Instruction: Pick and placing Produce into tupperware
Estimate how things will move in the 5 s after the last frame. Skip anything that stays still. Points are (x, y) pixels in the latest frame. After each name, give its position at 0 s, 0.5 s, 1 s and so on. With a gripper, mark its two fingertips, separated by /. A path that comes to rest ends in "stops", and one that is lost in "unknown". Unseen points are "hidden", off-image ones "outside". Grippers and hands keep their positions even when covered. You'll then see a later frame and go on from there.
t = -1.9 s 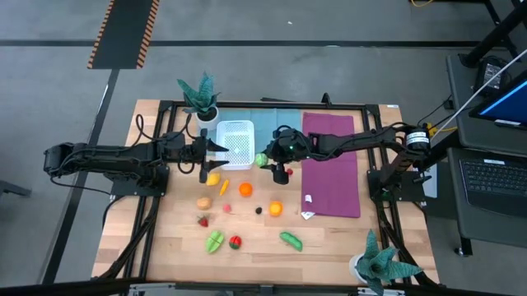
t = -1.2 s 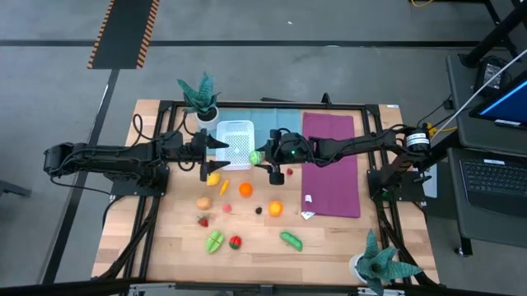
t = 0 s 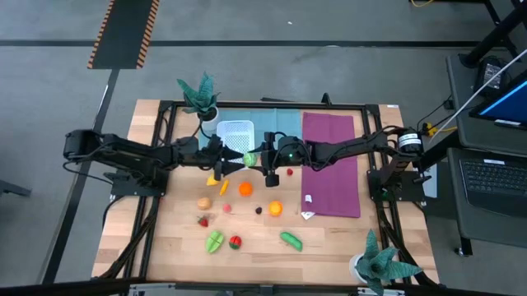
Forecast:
round green toy cabbage: (250, 160) (249, 160) (250, 160) (250, 160) (249, 160) (248, 156) (241, 148) (231, 142) (229, 142) stops
robot's left gripper: (245, 156)/(245, 165) (253, 158)/(254, 167) (253, 160)/(254, 166) (253, 160)/(254, 165) (253, 161)/(253, 166) (252, 154)/(252, 160) (245, 142)/(244, 150) (233, 138)/(234, 147) (233, 139)/(234, 148) (230, 138)/(232, 147) (228, 140)/(231, 149)
robot's right gripper: (249, 166)/(249, 154) (250, 166)/(249, 154) (250, 167)/(249, 154) (250, 167)/(249, 153) (252, 169)/(251, 153) (253, 166)/(253, 151) (261, 163)/(262, 148) (254, 150)/(255, 136) (256, 161)/(256, 146) (273, 155)/(273, 140) (274, 151)/(275, 137)

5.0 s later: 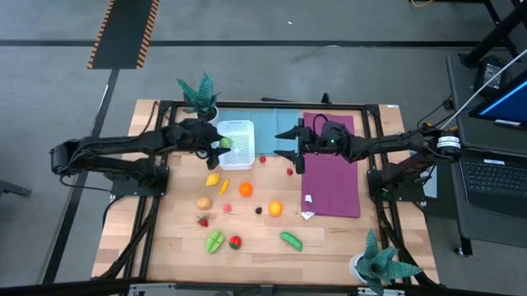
round green toy cabbage: (226, 143) (233, 143) (232, 147) (233, 149) (234, 152) stops
robot's left gripper: (228, 140)/(231, 149) (234, 140)/(236, 149) (231, 144)/(233, 153) (230, 145)/(232, 155) (233, 144)/(235, 155) (237, 134)/(239, 147) (225, 145)/(226, 158) (221, 150)/(222, 162) stops
robot's right gripper: (274, 151)/(275, 137) (275, 153)/(276, 140) (275, 154)/(277, 140) (275, 154)/(277, 140) (276, 154)/(277, 140) (277, 157)/(278, 143) (275, 167)/(276, 154) (264, 166)/(265, 153) stops

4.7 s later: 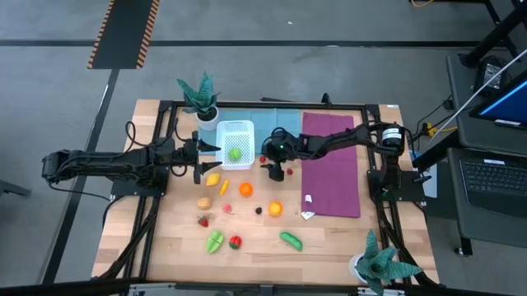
red cherry with stem: (263, 160) (263, 160) (263, 160) (263, 161) (262, 162) (263, 161) (264, 157) (266, 154) (272, 146) (279, 146) (271, 155)
robot's right gripper: (261, 167)/(262, 155) (264, 167)/(265, 155) (262, 168)/(263, 156) (262, 167)/(263, 157) (262, 165)/(263, 160) (262, 165)/(263, 159) (262, 163)/(262, 158) (265, 156)/(266, 150) (271, 149)/(272, 143) (279, 152)/(280, 147) (271, 160)/(271, 155)

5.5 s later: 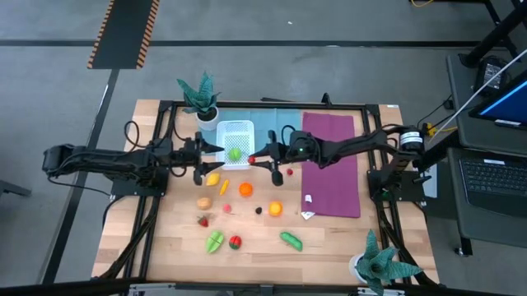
red cherry with stem: (251, 160) (249, 160) (249, 160) (249, 161) (249, 162) (249, 162) (248, 159) (243, 153) (239, 146) (236, 142) (236, 141)
robot's left gripper: (225, 150)/(225, 162) (234, 153)/(234, 165) (244, 152)/(244, 164) (247, 153)/(247, 163) (247, 157)/(247, 159) (247, 158)/(247, 159) (247, 158)/(247, 158) (246, 153)/(246, 153) (238, 145)/(238, 145) (233, 140)/(233, 140) (235, 140)/(235, 140)
robot's right gripper: (251, 164)/(250, 158) (249, 164)/(248, 158) (249, 165)/(248, 159) (249, 166)/(248, 160) (249, 166)/(248, 160) (249, 166)/(248, 160) (249, 168)/(248, 158) (248, 164)/(249, 148) (252, 154)/(255, 140) (259, 148)/(265, 135) (261, 150)/(267, 136)

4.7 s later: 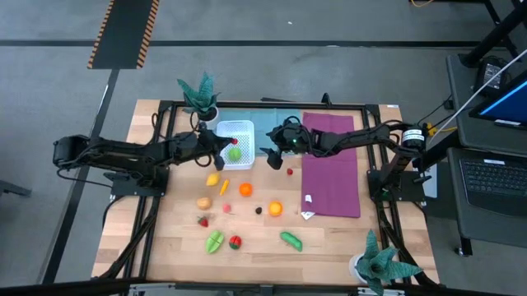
robot's left gripper: (233, 139)/(233, 139) (237, 138)/(237, 138) (240, 139)/(240, 139) (242, 141)/(242, 141) (241, 140)/(242, 142) (241, 136)/(243, 141) (232, 139)/(233, 143) (222, 156)/(223, 159) stops
robot's right gripper: (261, 149)/(266, 135) (261, 150)/(267, 136) (262, 150)/(267, 136) (262, 150)/(267, 136) (262, 150)/(267, 136) (262, 150)/(267, 136) (269, 155)/(274, 140) (286, 177)/(292, 163) (287, 182)/(293, 168) stops

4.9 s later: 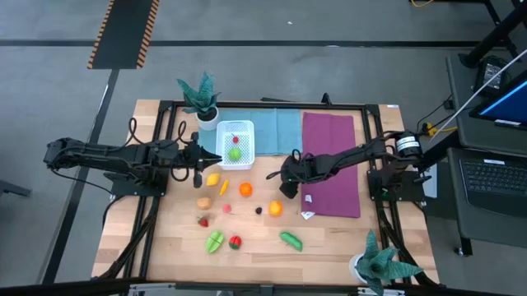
robot's right gripper: (287, 180)/(296, 169) (285, 178)/(294, 167) (284, 174)/(294, 165) (287, 178)/(295, 169) (289, 180)/(296, 172) (290, 181)/(297, 172) (291, 179)/(296, 174) (291, 178)/(294, 174) (287, 177)/(290, 173) (274, 173)/(276, 169) (258, 168)/(259, 164)

